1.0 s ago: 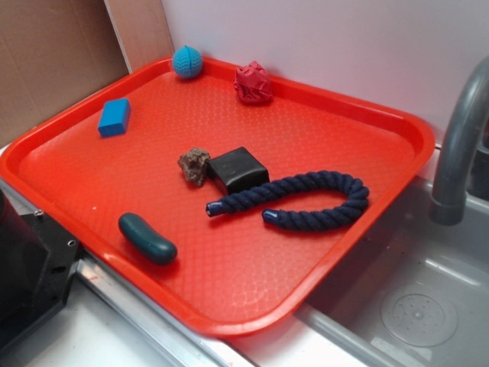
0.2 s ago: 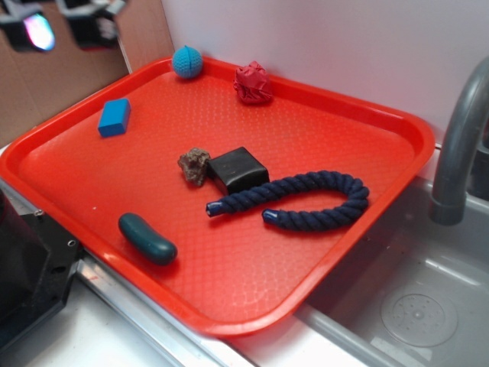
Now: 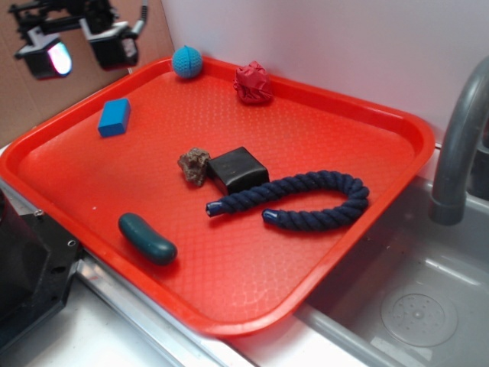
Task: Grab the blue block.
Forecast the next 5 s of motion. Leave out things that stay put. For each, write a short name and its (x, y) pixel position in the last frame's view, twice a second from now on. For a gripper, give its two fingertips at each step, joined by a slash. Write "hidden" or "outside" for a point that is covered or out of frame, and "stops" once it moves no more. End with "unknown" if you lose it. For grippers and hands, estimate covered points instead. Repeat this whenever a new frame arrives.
blue block: (115, 118) (115, 118) (123, 111) (140, 97) (144, 96) (144, 96) (144, 96) (146, 93) (142, 101) stops
blue dimpled ball: (187, 62) (186, 62) (181, 62) (169, 63) (162, 65) (162, 64) (163, 64) (160, 66) (157, 71) (162, 67) (160, 68)
robot gripper: (67, 75)/(102, 67) (69, 88)/(104, 78) (93, 106)/(129, 101) (110, 116)/(146, 114) (90, 103)/(127, 92) (90, 84)/(124, 63) (128, 89)/(160, 71) (134, 89)/(161, 77) (128, 99)/(134, 98) (109, 68)/(119, 66) (114, 81)/(136, 74)

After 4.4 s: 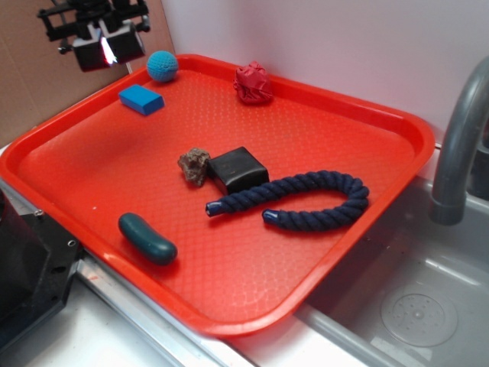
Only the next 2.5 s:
robot gripper: (109, 66)/(116, 64) (113, 79)/(132, 72) (118, 91)/(149, 80) (114, 97)/(148, 85) (133, 106)/(162, 95) (130, 108)/(158, 102)

